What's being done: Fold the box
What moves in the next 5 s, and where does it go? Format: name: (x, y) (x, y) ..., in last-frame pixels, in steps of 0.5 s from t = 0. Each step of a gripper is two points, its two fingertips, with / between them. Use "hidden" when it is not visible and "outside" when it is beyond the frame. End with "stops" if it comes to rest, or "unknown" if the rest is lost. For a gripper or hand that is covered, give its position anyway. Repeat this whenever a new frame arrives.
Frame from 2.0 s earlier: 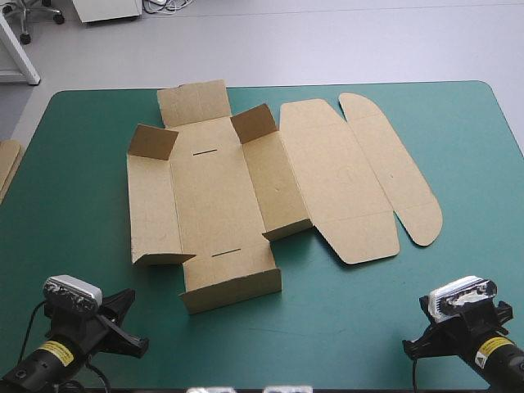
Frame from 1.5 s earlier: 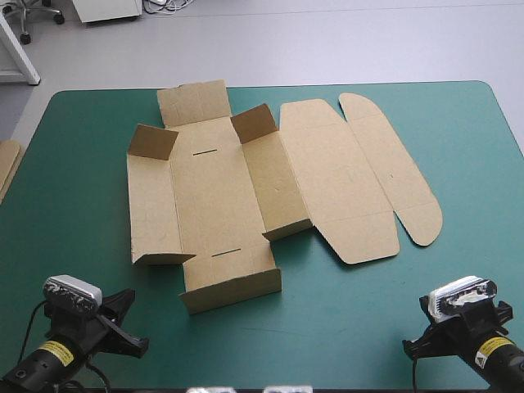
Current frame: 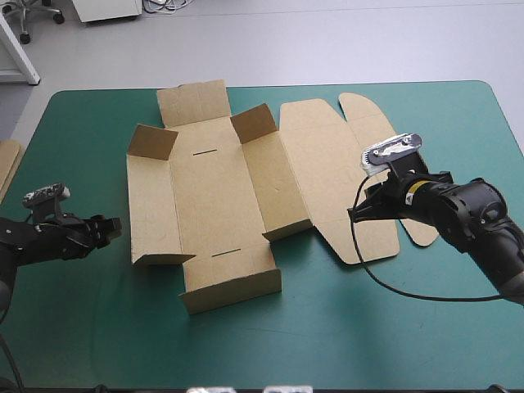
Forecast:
brown cardboard box: (277, 192) (277, 192) (277, 192) (278, 192) (279, 197) (283, 207) (287, 223) (275, 227) (273, 230) (291, 239) (306, 247)
left gripper: (120, 221)/(120, 233) (144, 230)/(140, 245) (159, 234)/(155, 244) (162, 233)/(160, 237) (157, 221)/(155, 226) (159, 191)/(156, 196) (170, 174)/(166, 178) (173, 158)/(169, 161) (189, 154)/(187, 156) (222, 159)/(220, 162) (250, 164)/(249, 168)
right gripper: (366, 192)/(369, 189) (388, 180)/(395, 174) (396, 175)/(404, 168) (395, 174)/(404, 168) (395, 174)/(404, 168) (395, 174)/(404, 168) (395, 174)/(404, 168) (394, 175)/(402, 168) (403, 173)/(411, 166) (423, 168)/(429, 161) (441, 164)/(446, 156)

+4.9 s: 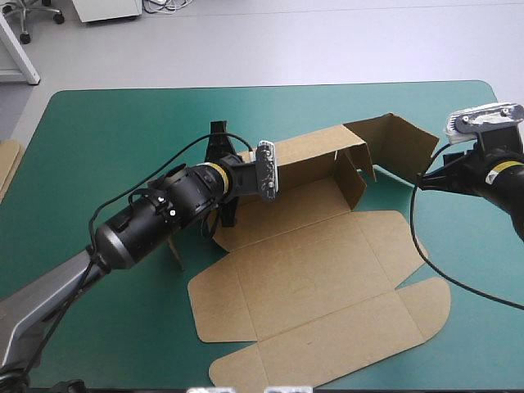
brown cardboard box: (306, 247) (303, 247) (303, 247) (303, 247) (304, 248) (310, 251) (313, 252) (316, 257) (313, 260) stops
left gripper: (251, 164)/(250, 168) (247, 168)/(246, 172) (244, 169)/(243, 173) (243, 165)/(242, 170) (246, 169)/(245, 173) (253, 167)/(252, 172) (258, 166)/(257, 171) (267, 165)/(266, 170) stops
right gripper: (440, 165)/(445, 156) (445, 163)/(451, 155) (458, 131)/(465, 122) (454, 88)/(462, 80) (425, 82)/(429, 76) (392, 104)/(394, 97) (396, 118)/(398, 110) (412, 142)/(415, 135) (401, 166)/(404, 161) (399, 189)/(400, 184) (381, 205)/(395, 191)

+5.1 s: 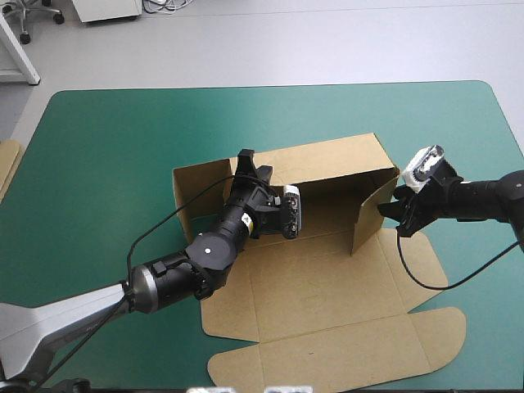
brown cardboard box: (313, 260) (313, 259) (316, 259) (318, 259) (323, 261) (328, 265) (330, 266) (324, 265) (321, 265) (329, 254) (326, 249)
left gripper: (269, 166)/(268, 171) (269, 166)/(268, 171) (269, 167)/(268, 172) (270, 167)/(269, 172) (280, 171)/(280, 180) (303, 179)/(305, 200) (316, 193)/(322, 223) (204, 126)/(230, 144) (63, 134)/(104, 134) (41, 163)/(74, 163) (55, 169)/(79, 169)
right gripper: (377, 208)/(394, 192) (372, 195)/(396, 183) (363, 187)/(390, 175) (368, 178)/(387, 171) (372, 174)/(384, 170) (370, 174)/(380, 170) (370, 174)/(379, 170) (372, 174)/(381, 171) (378, 174)/(385, 173) (389, 151)/(396, 152) (376, 152)/(385, 152)

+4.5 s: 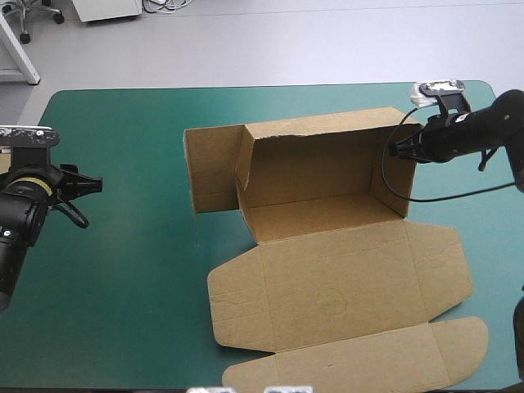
brown cardboard box: (329, 253) (325, 248) (322, 244) (319, 241) (319, 241) (319, 241) (321, 241) (320, 235) (313, 219) (301, 183) (304, 174)
left gripper: (39, 165)/(72, 165) (56, 169)/(79, 169) (73, 173)/(86, 173) (84, 176)/(91, 176) (84, 176)/(90, 177) (84, 177)/(89, 178) (85, 177)/(90, 178) (82, 176)/(87, 177) (74, 175)/(79, 176) (96, 169)/(99, 171) (178, 159)/(179, 162)
right gripper: (390, 149)/(397, 150) (375, 152)/(384, 152) (361, 156)/(370, 155) (353, 161)/(365, 159) (357, 171)/(373, 165) (356, 172)/(373, 167) (352, 164)/(365, 162) (358, 156)/(365, 155) (360, 142)/(368, 141) (366, 106)/(374, 107) (368, 95)/(376, 96)

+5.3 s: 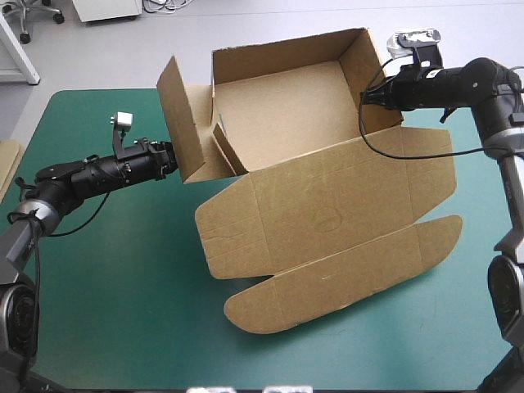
brown cardboard box: (309, 174) (321, 175) (322, 174) (315, 175) (308, 177) (301, 179) (296, 205) (288, 213) (288, 218) (283, 222) (282, 228)
left gripper: (205, 149)/(206, 153) (220, 138)/(220, 143) (238, 109)/(238, 115) (239, 110)/(237, 115) (240, 112)/(236, 115) (241, 114)/(234, 115) (226, 134)/(221, 136) (221, 144)/(215, 145) (221, 149)/(215, 150) (220, 152)/(215, 153) (223, 157)/(217, 158)
right gripper: (371, 97)/(379, 97) (372, 96)/(380, 97) (374, 94)/(382, 95) (370, 97)/(378, 98) (366, 100)/(374, 101) (362, 104)/(369, 105) (349, 127)/(356, 128) (340, 136)/(347, 137) (340, 143)/(346, 144) (337, 150)/(343, 151) (337, 156)/(344, 157)

